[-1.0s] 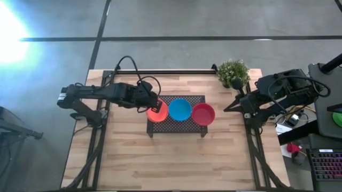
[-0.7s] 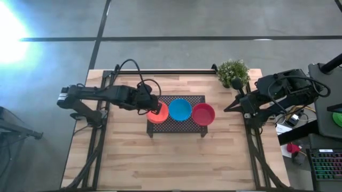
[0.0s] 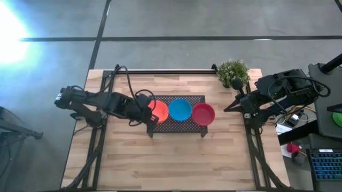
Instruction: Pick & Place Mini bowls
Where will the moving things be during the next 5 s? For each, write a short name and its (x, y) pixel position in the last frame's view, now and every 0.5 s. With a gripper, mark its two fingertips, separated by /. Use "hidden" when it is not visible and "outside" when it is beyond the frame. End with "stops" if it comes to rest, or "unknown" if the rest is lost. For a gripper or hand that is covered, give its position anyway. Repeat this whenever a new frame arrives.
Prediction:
robot's left gripper: (151, 115)/(151, 115) (147, 114)/(147, 114) (151, 106)/(151, 106) (147, 91)/(147, 91) (125, 89)/(125, 89) (108, 86)/(108, 86) (95, 84)/(95, 84) (83, 81)/(83, 81) (82, 83)/(82, 83) (94, 89)/(94, 89) (112, 97)/(112, 97)
robot's right gripper: (224, 111)/(224, 111) (224, 111)/(224, 111) (227, 109)/(227, 108) (241, 100)/(241, 100) (239, 101)/(239, 101) (246, 99)/(246, 99) (253, 97)/(253, 97) (258, 95)/(258, 95) (264, 93)/(264, 93) (255, 98)/(255, 98) (237, 107)/(237, 107)

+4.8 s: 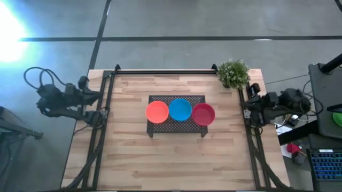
robot's left gripper: (106, 95)/(106, 95) (120, 105)/(120, 105) (129, 112)/(129, 112) (132, 118)/(132, 118) (134, 122)/(134, 122) stops
robot's right gripper: (242, 104)/(242, 104) (230, 111)/(230, 111) (223, 117)/(223, 117) (221, 119)/(221, 119) stops

